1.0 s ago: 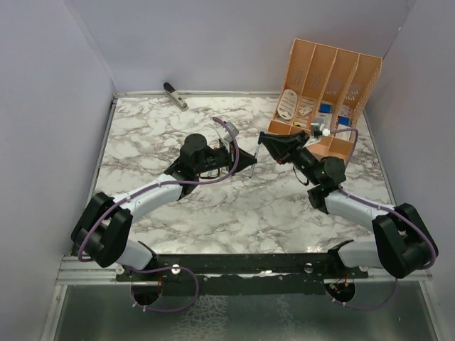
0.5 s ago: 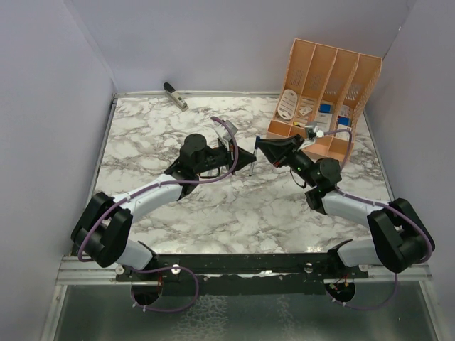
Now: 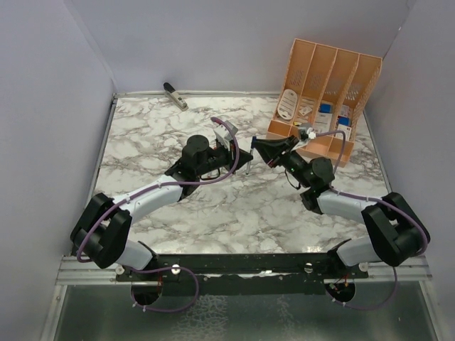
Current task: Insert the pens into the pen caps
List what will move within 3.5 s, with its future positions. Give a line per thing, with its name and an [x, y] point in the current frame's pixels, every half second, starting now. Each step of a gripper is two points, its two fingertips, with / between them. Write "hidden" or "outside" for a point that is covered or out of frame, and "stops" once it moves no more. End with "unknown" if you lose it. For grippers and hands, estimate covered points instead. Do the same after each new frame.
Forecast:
white pen with blue end: [250, 158] [243, 144] [235, 127] [237, 146] [235, 165] stops
blue pen cap: [253, 142] [244, 128] [234, 112] [240, 131] [240, 151] [241, 156] stops
robot's left gripper: [251, 153]/[251, 153] [240, 128]/[241, 129] [234, 120]/[235, 120] [237, 155]/[238, 155] [235, 163]/[238, 164] [233, 163]/[241, 165] [220, 138]/[242, 143] [163, 148]/[186, 145]
robot's right gripper: [252, 143]/[254, 142] [240, 160]/[241, 159] [242, 168]/[243, 168] [269, 148]/[270, 148] [274, 149]/[276, 149] [274, 150]/[276, 150] [286, 147]/[290, 147] [333, 142]/[342, 149]

